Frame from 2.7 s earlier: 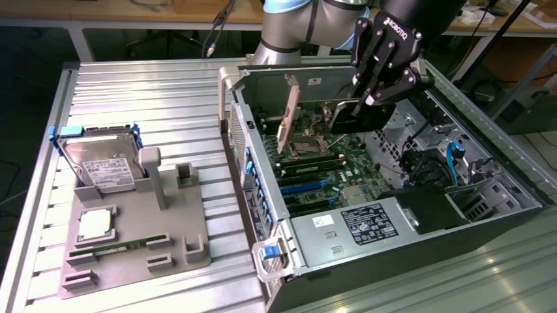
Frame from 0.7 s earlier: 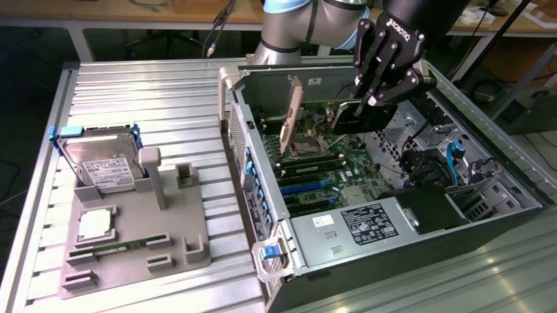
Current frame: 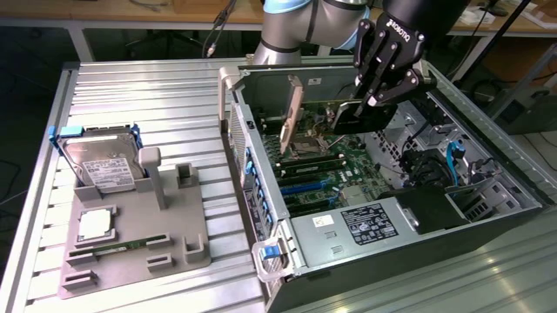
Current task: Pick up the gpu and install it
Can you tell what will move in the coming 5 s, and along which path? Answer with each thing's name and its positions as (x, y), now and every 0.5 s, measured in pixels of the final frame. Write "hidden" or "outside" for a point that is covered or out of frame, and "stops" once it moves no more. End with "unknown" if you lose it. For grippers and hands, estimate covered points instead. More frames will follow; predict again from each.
graphics card: (339, 120) (341, 121) (342, 122) (343, 123) (343, 124) (344, 125) (343, 126) (343, 127) stops

